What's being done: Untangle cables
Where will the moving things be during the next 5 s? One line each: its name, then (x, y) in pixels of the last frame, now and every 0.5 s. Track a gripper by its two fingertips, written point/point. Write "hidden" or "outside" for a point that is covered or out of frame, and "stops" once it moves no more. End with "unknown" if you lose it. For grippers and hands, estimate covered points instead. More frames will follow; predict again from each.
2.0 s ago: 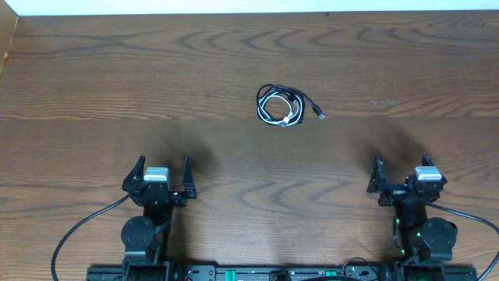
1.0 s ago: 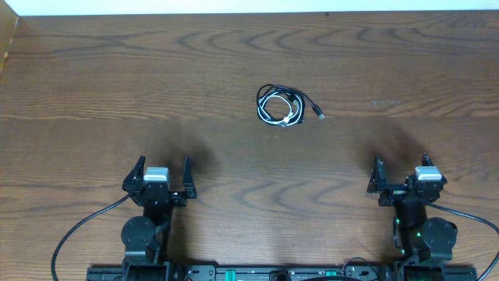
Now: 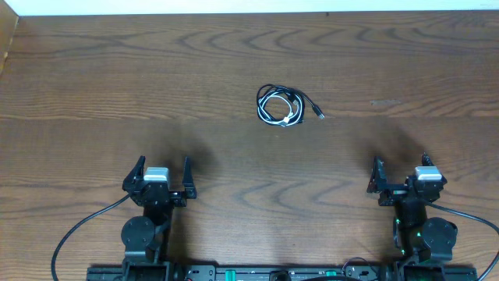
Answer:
robot's left gripper: (145, 158)/(186, 159) (145, 158)/(186, 159) (146, 158)/(187, 160) (146, 158)/(187, 160) (150, 159)/(190, 162) (154, 136)/(196, 142) (189, 109)/(228, 118) (223, 83)/(259, 93) (230, 74)/(254, 74) (241, 84)/(260, 82) (247, 98)/(261, 96)
robot's right gripper: (376, 156)/(420, 156) (376, 156)/(420, 156) (376, 156)/(420, 156) (376, 156)/(420, 156) (373, 157)/(417, 154) (365, 151)/(409, 141) (355, 126)/(393, 115) (352, 110)/(387, 105) (350, 115)/(384, 110) (351, 120)/(385, 116) (353, 125)/(388, 123)

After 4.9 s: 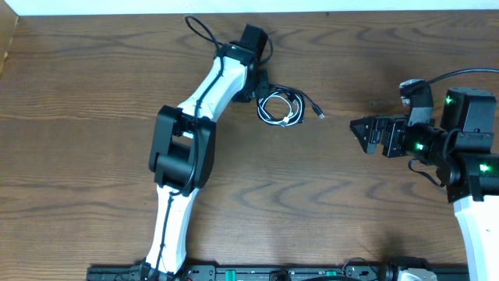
black cable: (285, 102) (286, 104) (293, 110) (303, 121) (305, 122) (295, 121) (291, 120) (294, 119) (296, 122) (301, 131) (312, 132)
white cable: (281, 109) (281, 110) (287, 116) (299, 129) (298, 130) (288, 124) (285, 119) (290, 119) (294, 120) (301, 125) (314, 124)
robot's left gripper: (245, 96)/(261, 94) (254, 101)/(256, 101) (273, 101)/(274, 101) (299, 101)/(300, 102) (307, 101)/(308, 101) (299, 89)/(300, 88) (295, 86)/(296, 85) (294, 85)/(296, 85) (247, 79)/(270, 70) (249, 104)/(266, 102) (281, 106)/(301, 107)
robot's right gripper: (352, 124)/(387, 122) (353, 126)/(388, 124) (353, 119)/(384, 121) (323, 114)/(349, 121) (321, 118)/(340, 122) (300, 127)/(314, 119) (292, 130)/(301, 120) (292, 128)/(296, 124) (295, 125)/(295, 125) (305, 117)/(305, 117) (318, 111)/(318, 111)

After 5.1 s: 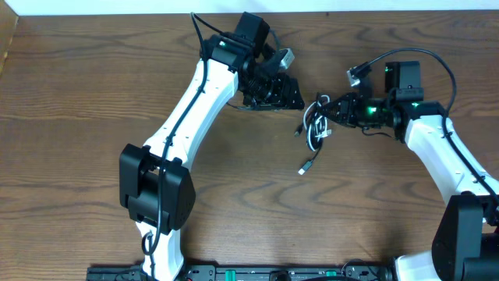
black cable: (314, 131) (314, 131) (315, 131) (314, 131) (321, 124) (328, 119) (327, 112) (313, 112) (276, 122) (279, 116) (279, 122)
white cable: (317, 123) (317, 124) (319, 124) (318, 123) (324, 117) (330, 115) (331, 112) (328, 110) (283, 116) (295, 116) (291, 126)
robot's left gripper: (282, 106)/(303, 106) (294, 114)/(314, 111) (298, 127)/(318, 124) (303, 134)/(319, 133) (297, 126)/(310, 125) (307, 122)/(321, 121) (311, 106)/(316, 106) (289, 107)/(290, 107) (275, 106)/(277, 106) (281, 99)/(282, 99) (282, 102)/(283, 102)
robot's right gripper: (321, 110)/(321, 110) (321, 110)/(321, 110) (321, 111)/(321, 111) (321, 111)/(321, 111) (331, 106)/(331, 106) (330, 106)/(330, 106) (331, 106)/(331, 106) (346, 108)/(346, 108) (371, 130)/(372, 130) (337, 109)/(345, 111) (302, 107)/(310, 110)

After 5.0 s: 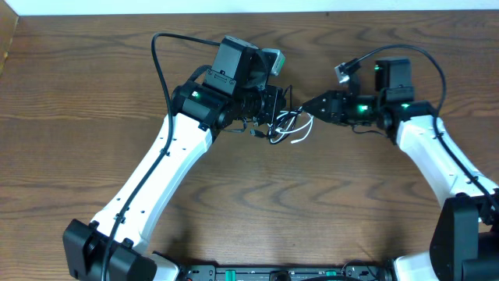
black cable: (279, 122) (278, 123) (273, 121) (273, 131) (253, 109) (260, 125) (260, 118) (256, 127) (264, 110) (264, 112) (264, 131)
white cable: (291, 126) (288, 130) (282, 129) (276, 137) (257, 109) (257, 132) (261, 128) (257, 135) (286, 129) (303, 132) (319, 135)
robot's left gripper: (282, 102)/(283, 102) (281, 103)/(283, 103) (281, 103)/(283, 103) (276, 96)/(277, 96) (247, 78)/(249, 79) (250, 83)/(251, 83) (262, 89)/(263, 90) (265, 91)/(266, 91) (231, 75)/(232, 75) (179, 87)/(180, 87) (167, 110)/(168, 110)
robot's right gripper: (302, 107)/(310, 110) (292, 113)/(301, 117) (284, 109)/(293, 113) (286, 132)/(286, 132) (304, 136)/(304, 136) (284, 114)/(294, 105) (272, 135)/(279, 118) (263, 134)/(268, 125) (303, 126)/(303, 126) (343, 134)/(343, 134) (376, 128)/(376, 128)

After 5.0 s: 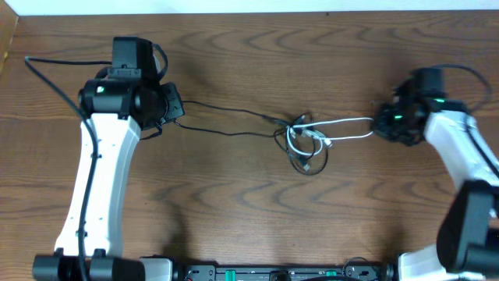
black cable: (264, 131) (242, 139) (238, 145) (241, 145) (242, 145) (242, 145) (249, 125) (261, 109) (269, 101) (269, 99) (279, 118)
white cable: (319, 135) (260, 147) (259, 147) (259, 150) (259, 150) (259, 150) (263, 125) (268, 110) (270, 102) (268, 103) (302, 117)
robot's left gripper: (167, 110)/(168, 110) (177, 112)/(180, 112) (197, 114)/(220, 115) (250, 108)/(269, 117) (251, 120)/(263, 127) (254, 127)/(263, 133) (267, 108)/(268, 108) (270, 72)/(272, 73) (268, 64)/(270, 65) (266, 73)/(268, 73) (219, 81)/(221, 81)
robot's right gripper: (376, 128)/(376, 128) (389, 108)/(389, 108) (376, 106)/(391, 112) (376, 106)/(392, 113) (375, 107)/(392, 114) (375, 108)/(392, 115) (373, 106)/(391, 113) (328, 99)/(344, 99) (293, 117)/(309, 107) (280, 98)/(284, 93) (320, 114)/(320, 114)

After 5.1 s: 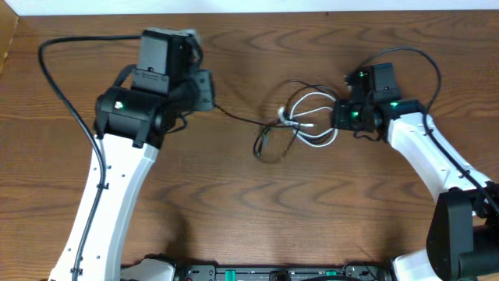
black cable: (282, 123) (282, 117) (279, 125) (275, 132) (275, 134) (276, 134) (281, 142) (284, 145) (286, 142) stops
white cable: (310, 120) (314, 122) (310, 126) (306, 130) (306, 132) (306, 133) (314, 148) (319, 156) stops
robot's left gripper: (198, 85)/(199, 85) (193, 93)/(196, 94) (221, 90)/(250, 96) (269, 95)/(286, 106) (276, 85)/(290, 93) (284, 89)/(297, 93) (254, 109)/(266, 111) (267, 119)/(279, 126) (293, 106)/(310, 113) (341, 137)/(361, 150) (339, 145)/(357, 157)
robot's right gripper: (334, 116)/(334, 116) (332, 120)/(332, 120) (319, 118)/(319, 118) (319, 120)/(319, 120) (317, 122)/(317, 122) (316, 122)/(316, 122) (333, 119)/(344, 120) (344, 122)/(362, 127) (361, 114)/(378, 120) (382, 119)/(398, 128) (381, 122)/(397, 130)

